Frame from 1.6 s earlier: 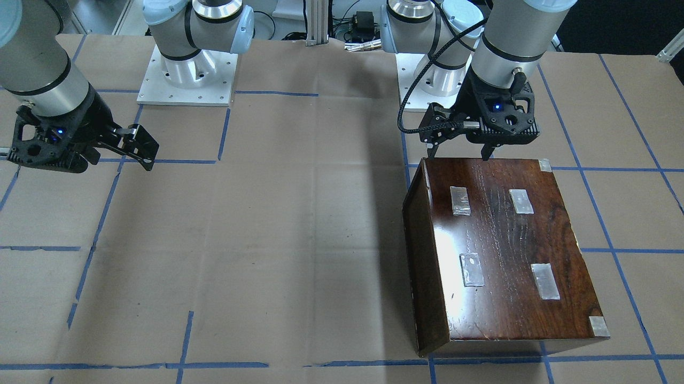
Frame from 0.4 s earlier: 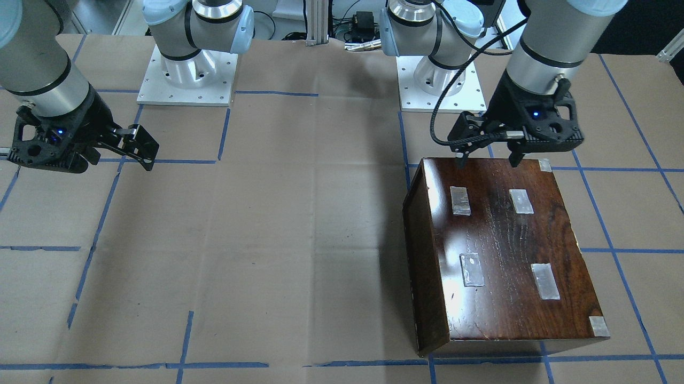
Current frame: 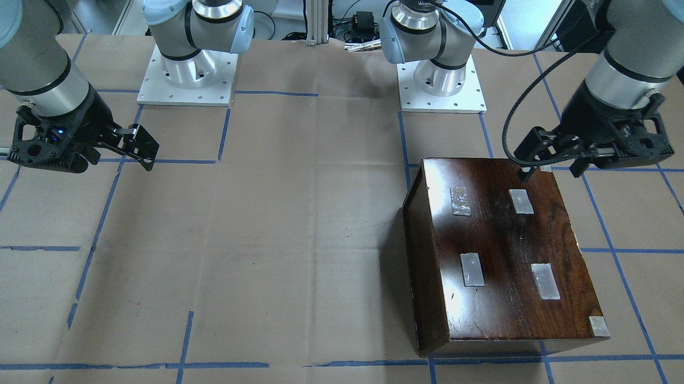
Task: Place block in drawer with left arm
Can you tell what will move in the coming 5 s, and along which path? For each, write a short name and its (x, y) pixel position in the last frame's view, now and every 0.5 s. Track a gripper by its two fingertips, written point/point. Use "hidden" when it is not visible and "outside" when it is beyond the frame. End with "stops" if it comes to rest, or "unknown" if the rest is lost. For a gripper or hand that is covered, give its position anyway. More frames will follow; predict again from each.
light wooden drawer: hidden hidden hidden hidden hidden hidden hidden hidden (560, 255) (577, 254) (592, 255)
robot's left gripper: (568, 174)/(520, 178) (626, 197)/(580, 201) (653, 220)/(614, 221) (631, 222)/(601, 218) (612, 235)/(583, 231) (597, 243)/(569, 239) (591, 250)/(563, 247) (602, 254)/(573, 251) (620, 251)/(590, 246) (638, 247)/(609, 243) (661, 243)/(629, 240)

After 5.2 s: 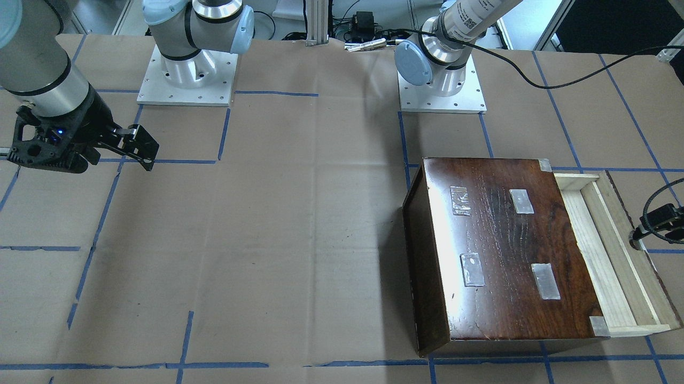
robot's left gripper: (665, 240)/(633, 237) outside/(653, 229) outside outside outside outside outside outside outside outside (652, 215)/(631, 216)

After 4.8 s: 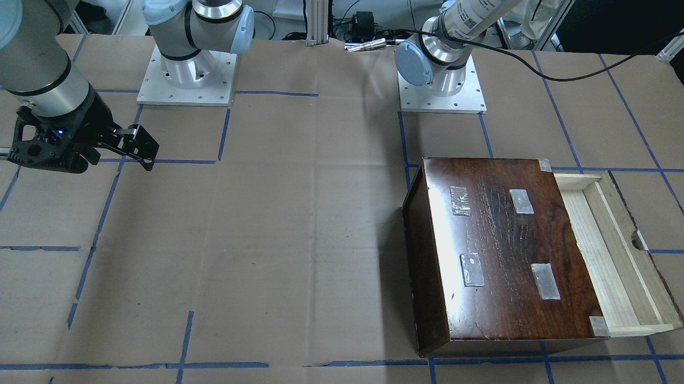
yellow block: hidden hidden hidden (598, 227) (590, 226) (583, 225) stops
robot's left gripper: (683, 219)/(662, 219) (624, 212)/(602, 213) (599, 222)/(578, 223) (592, 227)/(571, 228) (610, 224)/(575, 226) (635, 192)/(594, 197) (593, 173)/(551, 181) (524, 158)/(479, 166) (484, 151)/(436, 153) (477, 148)/(429, 146) (477, 148)/(430, 146)

